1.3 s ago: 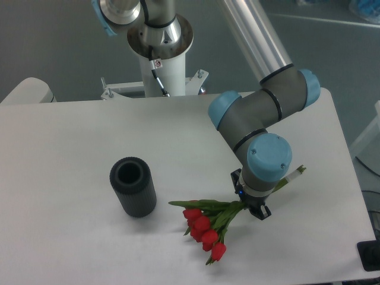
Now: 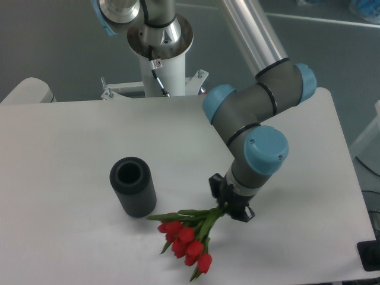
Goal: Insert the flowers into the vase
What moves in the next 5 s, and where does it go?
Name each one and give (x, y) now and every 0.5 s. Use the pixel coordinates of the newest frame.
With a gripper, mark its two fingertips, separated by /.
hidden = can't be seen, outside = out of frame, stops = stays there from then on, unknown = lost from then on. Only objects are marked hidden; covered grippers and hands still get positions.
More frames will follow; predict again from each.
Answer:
bouquet of red tulips: (194, 233) (159, 242) (125, 252) (134, 234) (134, 209) (125, 189) (119, 176) (115, 165) (111, 159) (108, 156) (107, 152)
gripper: (225, 213)/(221, 208) (178, 226)/(173, 221) (144, 229)/(139, 224) (150, 225)/(144, 218) (140, 211)/(135, 204) (129, 195)/(124, 187) (121, 183)/(116, 176) (117, 178)/(112, 170) (113, 174)/(108, 166) stops

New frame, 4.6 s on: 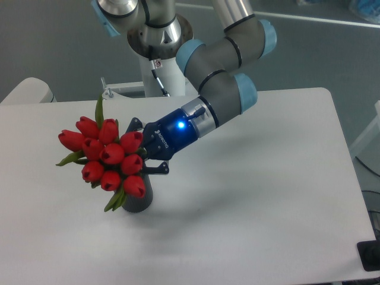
bouquet of red tulips: (107, 155) (107, 152) (111, 148) (117, 160) (115, 162) stops
gripper: (113, 174)/(109, 166) (115, 173)/(110, 165) (122, 172)/(116, 163) (132, 178)/(115, 152) (146, 180)/(125, 150) (170, 179)/(146, 150) (207, 185)/(180, 158) (250, 195)/(221, 172) (285, 202)/(256, 180) (283, 204)/(259, 178) (284, 208)/(264, 180)

